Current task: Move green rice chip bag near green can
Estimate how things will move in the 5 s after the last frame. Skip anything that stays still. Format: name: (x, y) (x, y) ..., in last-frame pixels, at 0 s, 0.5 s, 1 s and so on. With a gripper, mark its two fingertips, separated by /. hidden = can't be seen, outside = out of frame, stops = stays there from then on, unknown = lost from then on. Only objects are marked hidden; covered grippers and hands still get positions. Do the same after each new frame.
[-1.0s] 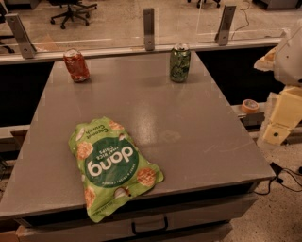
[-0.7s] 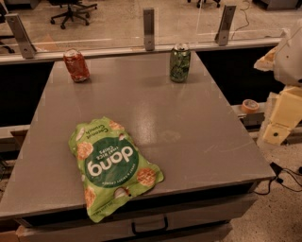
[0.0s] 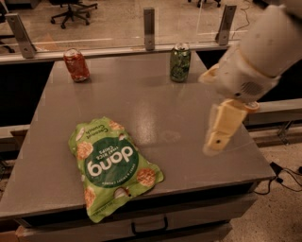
green rice chip bag: (112, 167) (112, 167) (112, 167) (112, 167) (112, 167) (112, 167) (111, 167) (113, 165) (120, 161) (132, 134) (134, 134)
robot gripper: (209, 152)/(199, 79) (171, 160)/(160, 90) (165, 162)/(153, 91) (137, 164)/(124, 95) (117, 166)/(107, 100) (105, 166)/(96, 108) (98, 164)/(92, 122) (99, 158)/(96, 124) (105, 145)/(104, 121) (116, 110)/(117, 94) (118, 110)/(119, 94)

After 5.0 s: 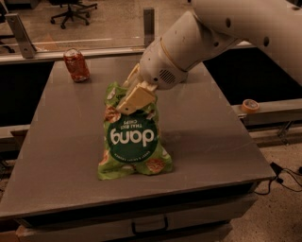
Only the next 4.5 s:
green rice chip bag: (134, 134) (156, 117) (178, 101) (192, 90) (196, 83) (193, 83) (191, 85) (189, 87) (188, 90) (188, 90)
robot gripper: (118, 110)/(119, 94) (149, 92)/(153, 81) (177, 77)/(182, 68) (196, 67)/(201, 60) (205, 62)/(210, 56) (204, 64)/(209, 59) (202, 67)/(207, 62) (198, 70)/(211, 60) (188, 76)/(225, 48) (204, 70)/(245, 19)

